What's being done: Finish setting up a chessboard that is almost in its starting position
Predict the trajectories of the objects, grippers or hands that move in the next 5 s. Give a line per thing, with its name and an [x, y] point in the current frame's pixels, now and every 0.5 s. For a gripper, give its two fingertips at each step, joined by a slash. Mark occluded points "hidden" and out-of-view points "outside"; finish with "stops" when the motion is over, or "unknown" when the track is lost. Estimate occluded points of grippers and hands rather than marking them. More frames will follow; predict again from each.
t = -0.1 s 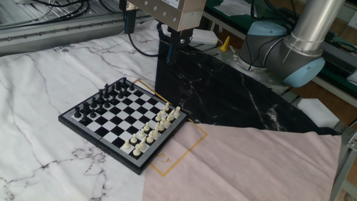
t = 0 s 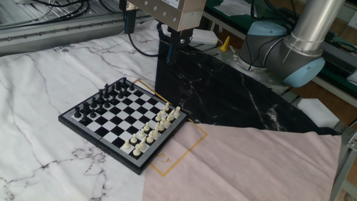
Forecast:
robot gripper: [167, 63]/[170, 64] [161, 61]/[165, 63] [155, 60]/[159, 62] [149, 59]/[153, 62] [143, 58]/[148, 61] [137, 57]/[142, 60] [131, 56]/[136, 59] [125, 55]/[131, 58] [119, 54]/[125, 57] [113, 53]/[120, 56] [107, 52]/[114, 55]

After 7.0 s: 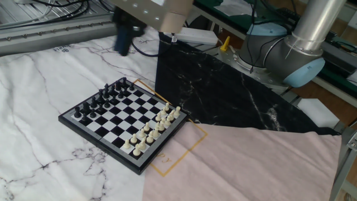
robot gripper: [117, 52]/[124, 55] [135, 49]/[141, 52] [136, 50]/[142, 53] [133, 64]/[140, 66] [128, 122]/[134, 126] [137, 157]/[143, 161] outside outside outside outside outside

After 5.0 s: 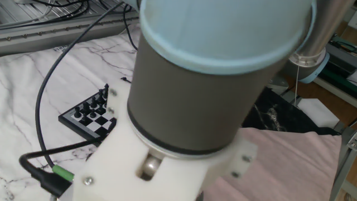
white chess pawn: hidden hidden hidden hidden hidden hidden hidden [123, 164] [124, 143] [125, 129] [130, 122]
robot gripper: outside outside outside outside outside outside outside [120, 164]/[127, 167] [121, 144]/[127, 147] [122, 129]/[128, 132] [127, 121]/[133, 124]

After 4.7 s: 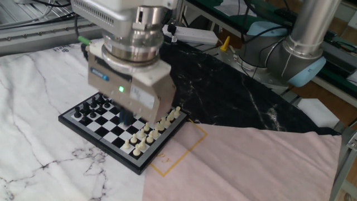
white chess pawn: [126, 123] [134, 120] [142, 117] [148, 116] [150, 119] [151, 121] stops
robot gripper: [122, 123]/[128, 126] [131, 120]/[136, 123] [139, 117]/[145, 120] [145, 116]/[151, 119] [147, 119]/[153, 121] [148, 120]/[154, 123] [148, 121]/[154, 123] [148, 121]/[153, 124] [147, 122]/[153, 125] [145, 121]/[155, 125] [144, 119]/[155, 124]

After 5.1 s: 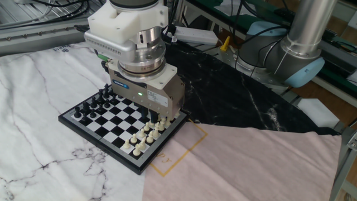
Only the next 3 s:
robot gripper: [144, 118]/[155, 123] [144, 118]/[155, 123] [144, 116]/[155, 122] [144, 113]/[155, 119] [140, 110]/[150, 115] [115, 107]/[123, 113] [105, 106]/[113, 112]

